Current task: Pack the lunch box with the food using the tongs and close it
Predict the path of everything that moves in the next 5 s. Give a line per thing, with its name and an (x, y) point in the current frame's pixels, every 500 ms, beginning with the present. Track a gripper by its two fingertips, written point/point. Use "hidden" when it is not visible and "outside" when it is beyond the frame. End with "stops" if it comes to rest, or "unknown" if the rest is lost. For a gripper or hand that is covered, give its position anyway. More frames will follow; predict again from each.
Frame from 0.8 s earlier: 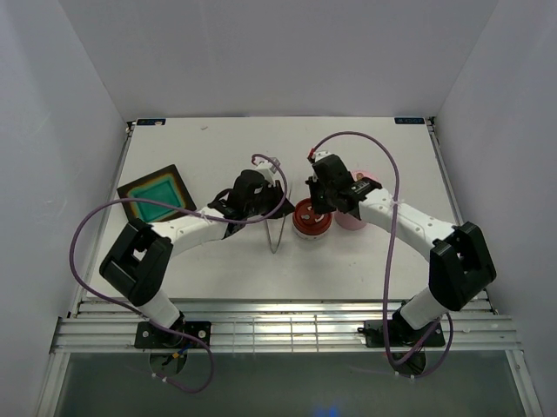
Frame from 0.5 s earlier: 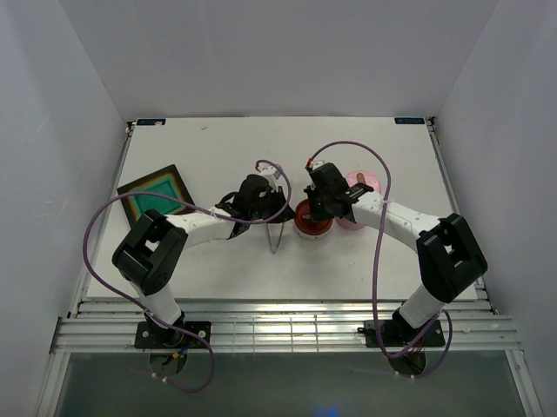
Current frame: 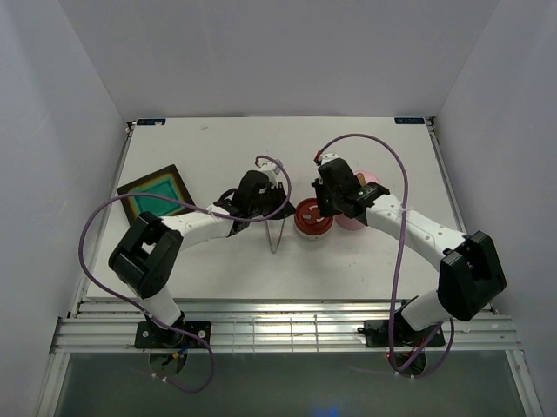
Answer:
robot's left gripper: (296, 210)/(296, 210) (299, 207)/(299, 207) (297, 204)/(297, 204) (291, 205)/(291, 205) (299, 194)/(299, 194) (301, 208)/(301, 208) (297, 207)/(298, 207) (270, 159)/(296, 162) (231, 187)/(256, 193) (278, 189)/(278, 189) (301, 198)/(301, 198)
robot's right gripper: (320, 208)/(320, 208) (322, 224)/(322, 224) (316, 224)/(316, 224) (308, 221)/(308, 221) (321, 222)/(321, 222) (316, 225)/(316, 225) (316, 222)/(316, 222) (305, 191)/(332, 183) (347, 204)/(375, 198) (335, 209)/(336, 208) (327, 213)/(327, 213)

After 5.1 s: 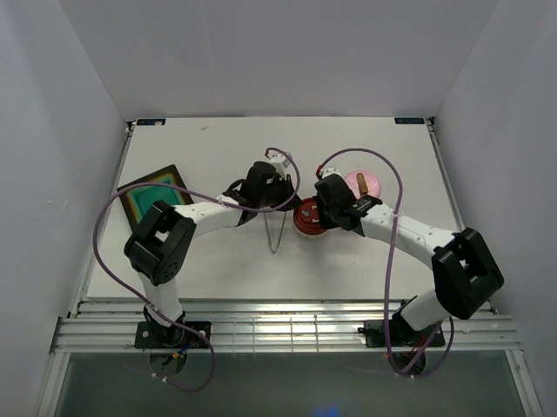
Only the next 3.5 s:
robot's left gripper: (302, 203)/(302, 203) (303, 203)/(303, 203) (303, 203)/(303, 203) (300, 201)/(300, 201) (298, 200)/(298, 200) (300, 198)/(300, 198) (291, 178)/(299, 179) (233, 168)/(259, 176)
robot's right gripper: (323, 220)/(323, 220) (321, 219)/(322, 219) (323, 220)/(323, 220) (319, 217)/(319, 217) (318, 215)/(318, 215) (320, 215)/(320, 215) (313, 199)/(327, 197) (327, 189)/(354, 182)

